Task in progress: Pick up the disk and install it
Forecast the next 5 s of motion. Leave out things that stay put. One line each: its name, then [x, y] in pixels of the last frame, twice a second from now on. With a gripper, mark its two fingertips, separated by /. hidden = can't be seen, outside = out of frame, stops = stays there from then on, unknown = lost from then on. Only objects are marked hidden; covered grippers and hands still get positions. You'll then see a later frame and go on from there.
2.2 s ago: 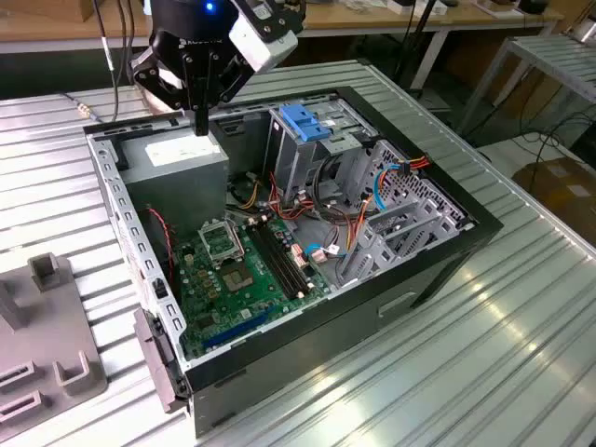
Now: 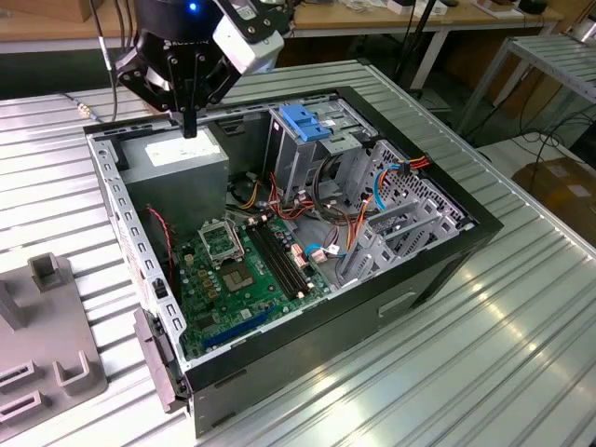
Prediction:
gripper: [190, 136]/[190, 136] [187, 137]/[187, 137] [184, 138]/[184, 138] [182, 138]/[182, 138] [179, 139]/[179, 139] [177, 139]/[177, 139] [174, 140]/[174, 140] [171, 141]/[171, 141] [168, 141]/[168, 141] [165, 142]/[165, 142] [162, 142]/[162, 142]

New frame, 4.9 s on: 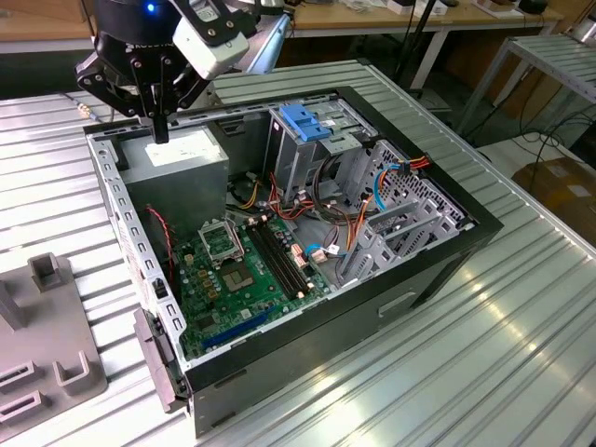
gripper: [162, 142]/[162, 142] [160, 143]/[160, 143] [157, 143]/[157, 143] [154, 144]/[154, 144] [150, 145]/[149, 145] [146, 146]/[145, 146] [140, 147]/[140, 147] [135, 148]/[134, 148] [130, 149]/[130, 149] [125, 150]/[125, 150] [120, 151]/[120, 151]

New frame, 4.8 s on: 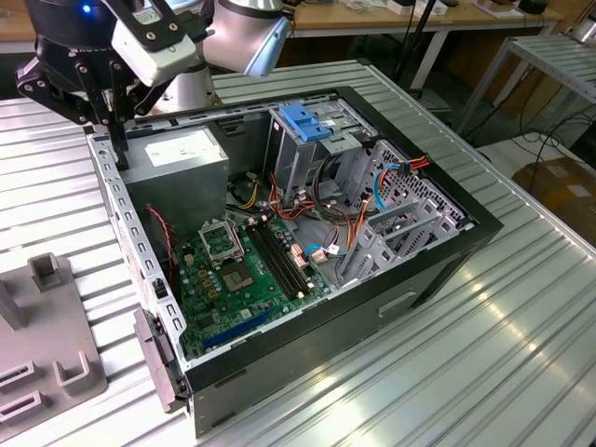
gripper: [122, 151]/[122, 151] [117, 152]/[117, 152] [112, 153]/[112, 153] [108, 154]/[108, 154] [104, 155]/[103, 155] [98, 156]/[98, 156] [94, 157]/[94, 157] [89, 158]/[89, 158] [84, 159]/[84, 159] [79, 160]/[79, 160] [74, 161]/[74, 161]

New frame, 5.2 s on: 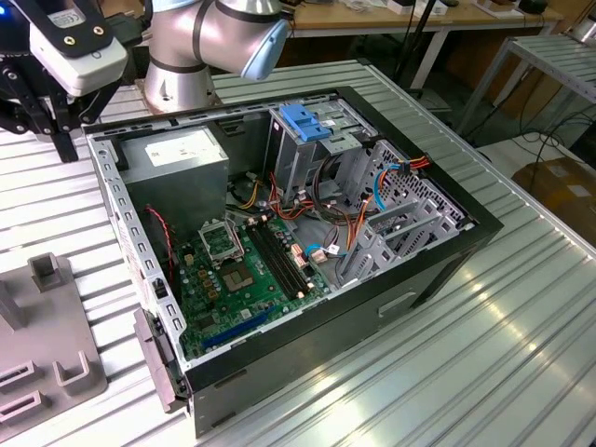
gripper: [72, 161]/[72, 162] [65, 163]/[65, 163] [59, 164]/[59, 164] [53, 166]/[53, 166] [46, 167]/[46, 167] [41, 168]/[40, 168] [35, 170]/[35, 170] [27, 171]/[27, 171] [17, 173]/[16, 174] [0, 177]/outside outside

